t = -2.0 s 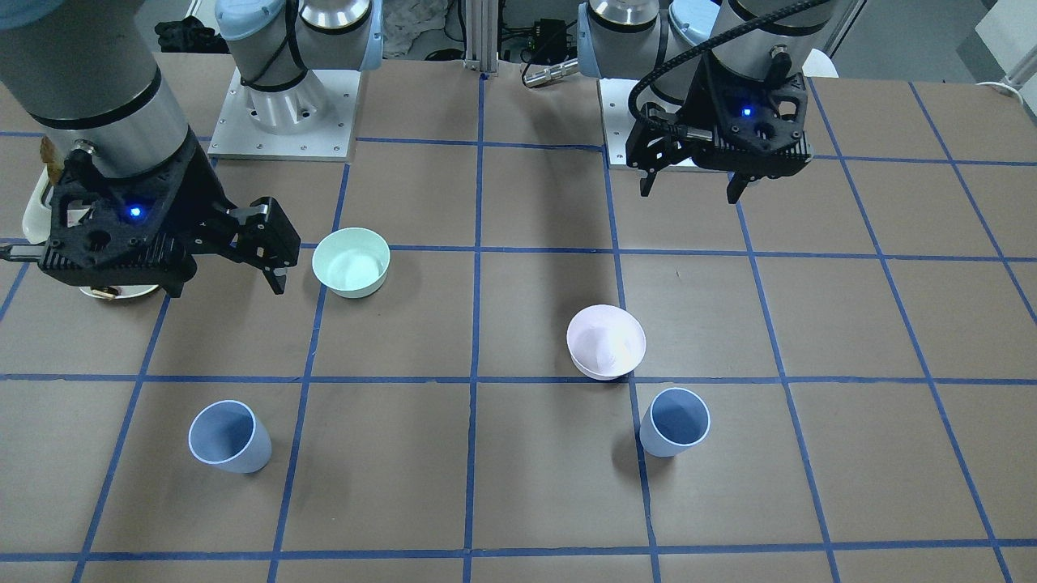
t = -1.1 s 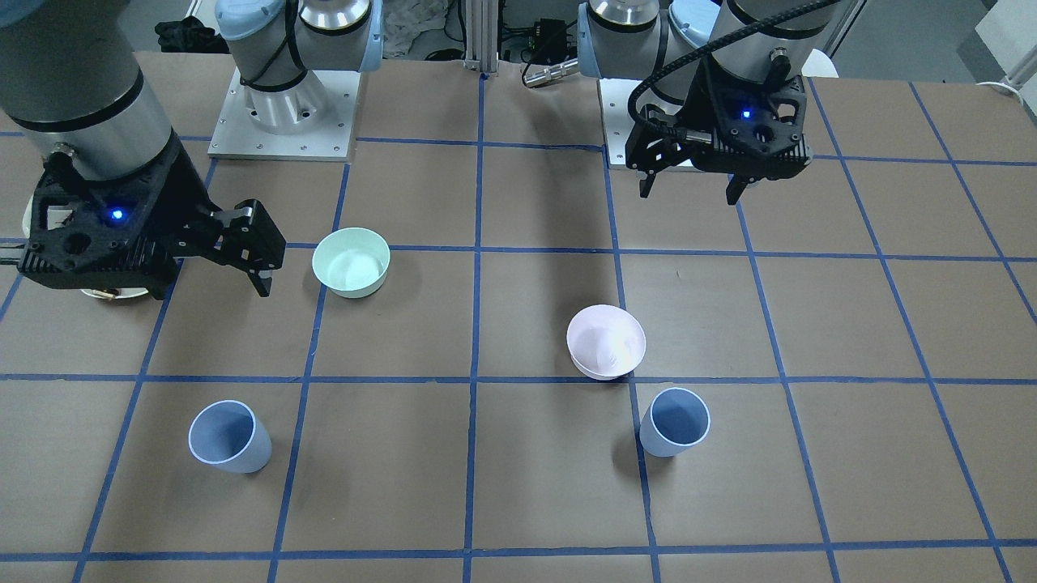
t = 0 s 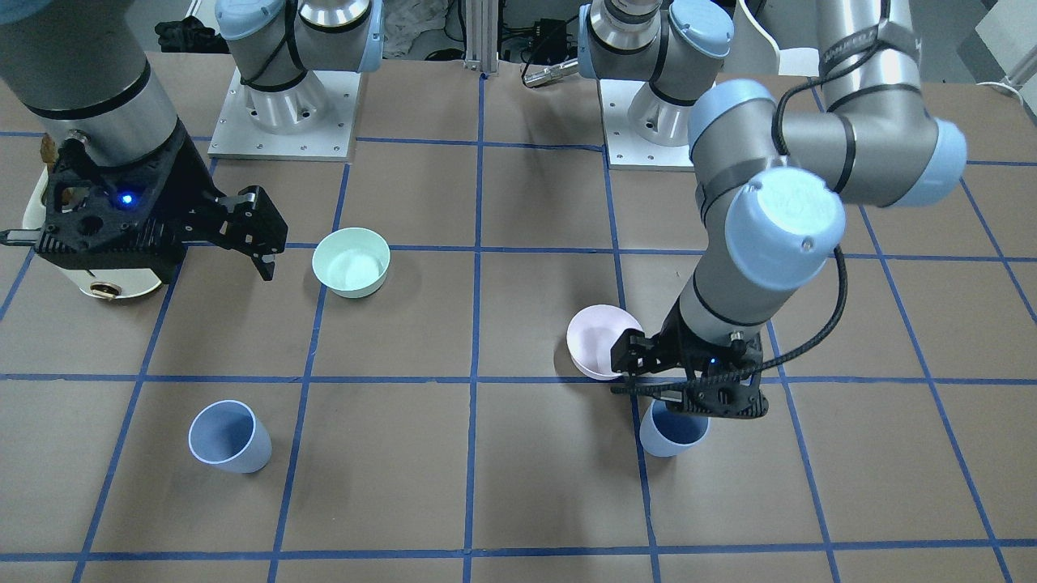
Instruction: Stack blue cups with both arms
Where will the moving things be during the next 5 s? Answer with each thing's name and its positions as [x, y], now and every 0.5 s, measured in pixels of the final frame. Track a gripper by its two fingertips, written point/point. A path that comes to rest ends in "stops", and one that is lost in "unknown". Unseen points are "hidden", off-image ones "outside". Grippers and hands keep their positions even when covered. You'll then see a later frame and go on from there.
blue cup: [674, 421] [674, 421] [651, 413] [578, 390] [508, 367] [473, 355] [465, 351] stops
robot's left gripper: [701, 380]/[631, 376] [678, 409]/[623, 405] [648, 418]/[639, 418] [584, 394]/[581, 393] [468, 342]/[466, 341] [459, 337]/[453, 335] [511, 332]/[451, 315] [636, 260]/[560, 252] [714, 189]/[637, 190] [729, 213]/[651, 215] [729, 216]/[650, 218]
robot's right gripper: [267, 274]/[177, 277] [265, 275]/[175, 277] [265, 275]/[175, 278] [262, 278]/[171, 281] [218, 289]/[126, 289] [204, 289]/[112, 289] [193, 319]/[100, 319] [178, 434]/[90, 434] [162, 458]/[85, 454] [188, 444]/[117, 442] [209, 439]/[140, 438]

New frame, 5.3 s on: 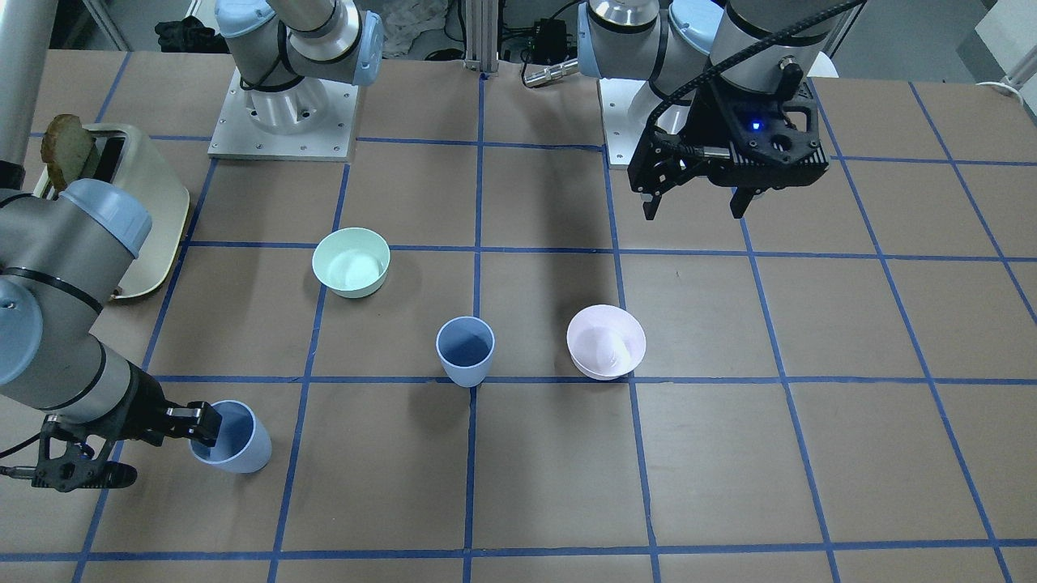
blue cup: [230, 437] [283, 420] [336, 403] [389, 385] [418, 359] [445, 333] [468, 310] [468, 314] [467, 319] [467, 324] [467, 331]
robot's right gripper: [215, 438]/[160, 438] [202, 441]/[198, 441] [207, 420]/[203, 420] [349, 384]/[345, 384] [432, 340]/[428, 340] [445, 313]/[442, 313] [435, 302]/[432, 302] [435, 304]/[431, 304] [438, 313]/[434, 313] [438, 316]/[435, 316] [445, 320]/[425, 319]

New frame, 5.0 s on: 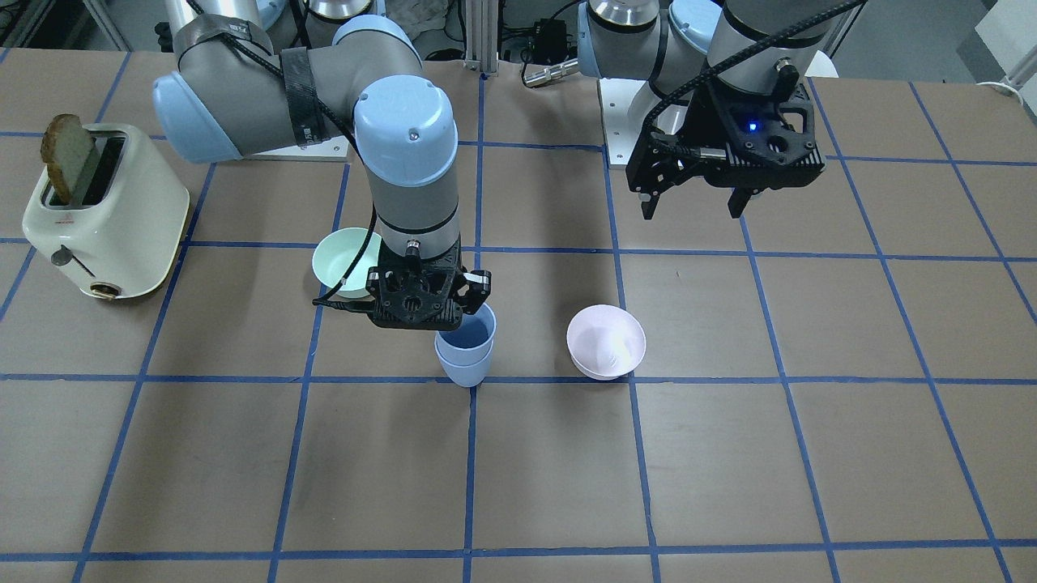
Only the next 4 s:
robot's right gripper: [448, 322]/[422, 321] [433, 333]/[359, 333] [277, 331]/[190, 330] [255, 285]/[167, 286] [259, 261]/[174, 261] [261, 260]/[176, 260] [262, 261]/[177, 261] [265, 266]/[181, 266] [267, 275]/[184, 275]

